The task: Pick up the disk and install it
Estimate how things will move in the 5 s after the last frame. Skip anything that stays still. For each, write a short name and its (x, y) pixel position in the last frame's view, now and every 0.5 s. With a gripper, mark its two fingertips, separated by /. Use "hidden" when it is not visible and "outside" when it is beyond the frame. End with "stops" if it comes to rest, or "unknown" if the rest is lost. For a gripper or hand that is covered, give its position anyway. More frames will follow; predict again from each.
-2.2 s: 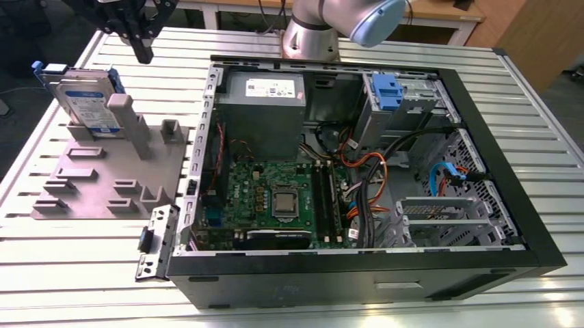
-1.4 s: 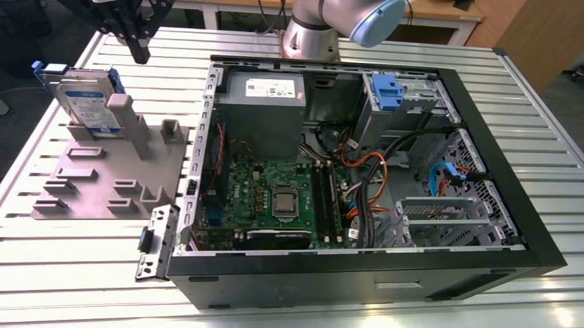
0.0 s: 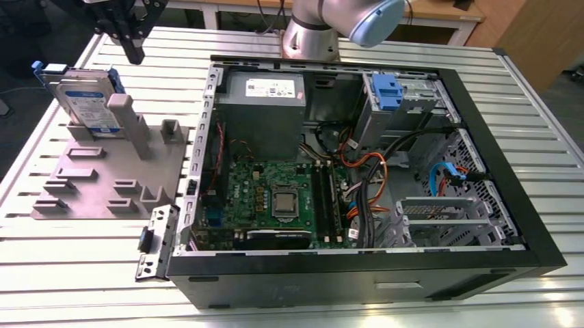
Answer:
gripper: (142, 62)/(141, 62) (140, 62)/(140, 62) (139, 62)/(138, 62) (136, 62)/(136, 62) (134, 62)/(134, 62) (132, 62)/(132, 62) (132, 62)/(131, 62) (132, 62)/(131, 62) (128, 62)/(128, 62) (122, 61)/(122, 61) (118, 59)/(117, 59)

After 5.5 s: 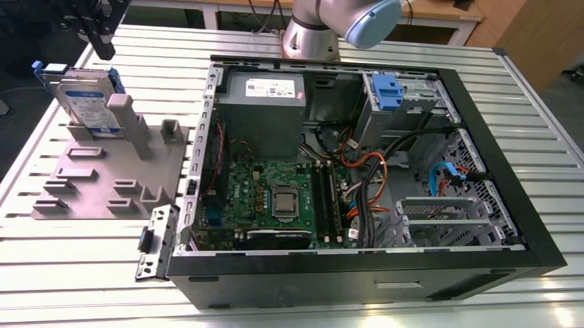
gripper: (113, 58)/(112, 58) (107, 58)/(107, 58) (105, 58)/(105, 58) (105, 58)/(105, 58) (103, 58)/(103, 58) (100, 57)/(100, 57) (97, 57)/(96, 57) stops

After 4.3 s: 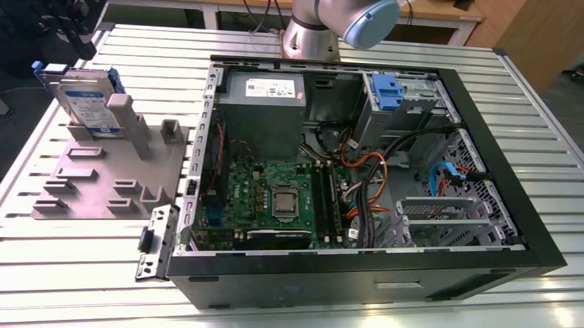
gripper: (94, 57)/(93, 57) (93, 57)/(93, 57) (76, 54)/(76, 54) (69, 55)/(68, 55) (69, 55)/(68, 55) (69, 55)/(68, 55) (63, 55)/(63, 55) (56, 55)/(56, 55) (51, 55)/(50, 55) (47, 56)/(47, 56) (46, 56)/(46, 56)

